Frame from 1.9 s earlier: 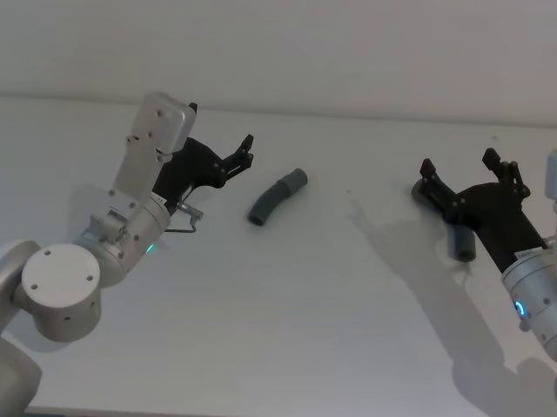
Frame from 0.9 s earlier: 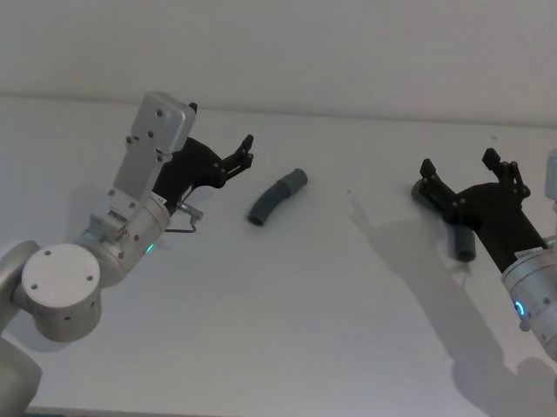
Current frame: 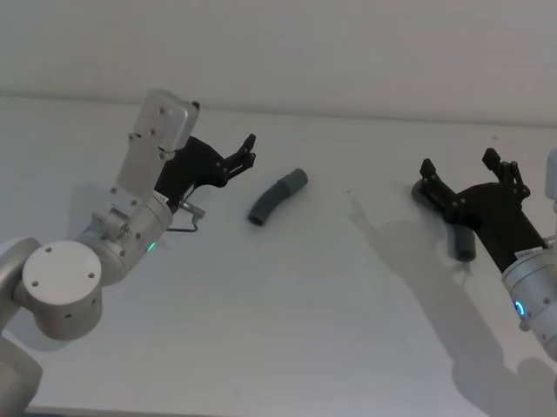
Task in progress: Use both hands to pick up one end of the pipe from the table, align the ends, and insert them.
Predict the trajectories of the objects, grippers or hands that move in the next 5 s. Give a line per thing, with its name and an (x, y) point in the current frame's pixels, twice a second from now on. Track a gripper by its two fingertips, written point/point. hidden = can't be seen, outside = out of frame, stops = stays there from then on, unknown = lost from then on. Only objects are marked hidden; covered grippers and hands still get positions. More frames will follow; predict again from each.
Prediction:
robot's left gripper: (198, 107)/(252, 139) (228, 118)/(277, 155) (257, 146)/(297, 187) (265, 159)/(301, 199) (267, 166)/(301, 205) (264, 167)/(298, 203) (266, 165)/(302, 198) (270, 169)/(306, 200) (276, 175)/(303, 198) (282, 181)/(295, 192) (282, 182)/(295, 193)

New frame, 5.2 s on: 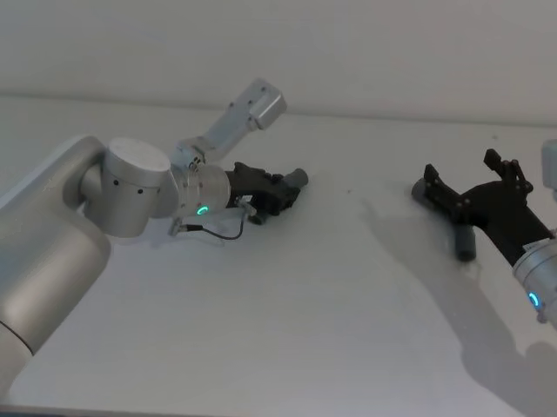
gray hose with white connector: (281, 194) (281, 194) (281, 194) (281, 194) (281, 194) (281, 194) (281, 194) (281, 194) (280, 193) (277, 179) (271, 150)
bent gray corrugated hose: (448, 216) (448, 216) (448, 216) (448, 216) (448, 216) (448, 216) (445, 218) (444, 220) (443, 220) (439, 210) (432, 182)
robot's left gripper: (282, 182)/(295, 193) (282, 182)/(295, 193) (282, 182)/(295, 193) (282, 182)/(295, 193) (282, 182)/(295, 193) (282, 182)/(295, 193) (282, 182)/(295, 193) (282, 182)/(295, 193) (282, 182)/(295, 193) (280, 171)/(292, 183) (274, 131)/(285, 146)
robot's right gripper: (428, 168)/(486, 151) (434, 179)/(488, 160) (435, 188)/(487, 172) (424, 199)/(473, 185) (420, 204)/(468, 193) (417, 209)/(462, 199) (424, 209)/(450, 203) (433, 209)/(443, 207) (433, 210)/(442, 208) (424, 206)/(433, 203) (420, 161)/(429, 158)

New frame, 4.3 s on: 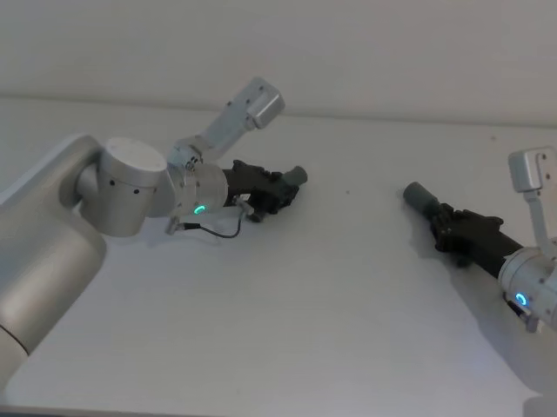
gray hose with white connector: (279, 191) (274, 162) (268, 132) (267, 113) (272, 109) (282, 120) (294, 136) (298, 146) (298, 151) (298, 156) (298, 160)
bent gray corrugated hose: (441, 221) (435, 193) (429, 165) (424, 153) (423, 162) (428, 164) (430, 168) (433, 180) (440, 189) stops
robot's left gripper: (281, 179)/(294, 190) (277, 149)/(289, 163) (272, 111)/(282, 128) (274, 97)/(282, 117) (279, 98)/(283, 119) (289, 107)/(291, 129) (304, 125)/(302, 148) (308, 135)/(305, 159) (309, 141)/(305, 164) (309, 144)/(305, 167) (309, 154)/(304, 176)
robot's right gripper: (430, 210)/(439, 208) (420, 181)/(429, 178) (420, 141)/(429, 137) (413, 136)/(422, 130) (410, 149)/(416, 143) (417, 152)/(422, 145) (418, 156)/(422, 149) (418, 170)/(421, 163) (424, 181)/(427, 173) (427, 184)/(430, 176) (427, 185)/(430, 177)

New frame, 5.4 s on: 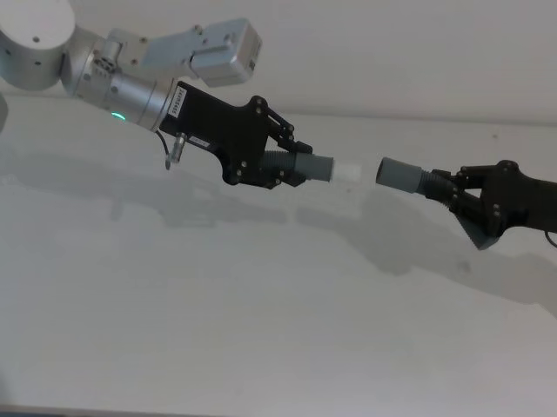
gray hose with white connector: (298, 164) (300, 164) (302, 164) (304, 164) (305, 164) (307, 166) (309, 167) (310, 168) (313, 167) (317, 168) (317, 172)
bent gray corrugated hose: (442, 194) (441, 200) (441, 202) (442, 202) (442, 202) (441, 202) (440, 202) (439, 201) (437, 201) (434, 201) (431, 200)
robot's left gripper: (310, 156)/(303, 178) (311, 154)/(305, 177) (312, 157)/(306, 179) (313, 155)/(306, 178) (315, 156)/(309, 178) (318, 159)/(312, 182) (319, 158)/(313, 181) (321, 159)/(315, 181) (322, 159)/(316, 181) (328, 158)/(322, 180) (331, 165)/(324, 187)
robot's right gripper: (427, 185)/(430, 177) (426, 193)/(429, 185) (425, 193)/(428, 186) (425, 194)/(428, 186) (426, 194)/(429, 186) (426, 192)/(429, 184) (424, 194)/(427, 186) (423, 192)/(426, 185) (422, 193)/(424, 185) (418, 192)/(421, 185) (415, 189)/(418, 181)

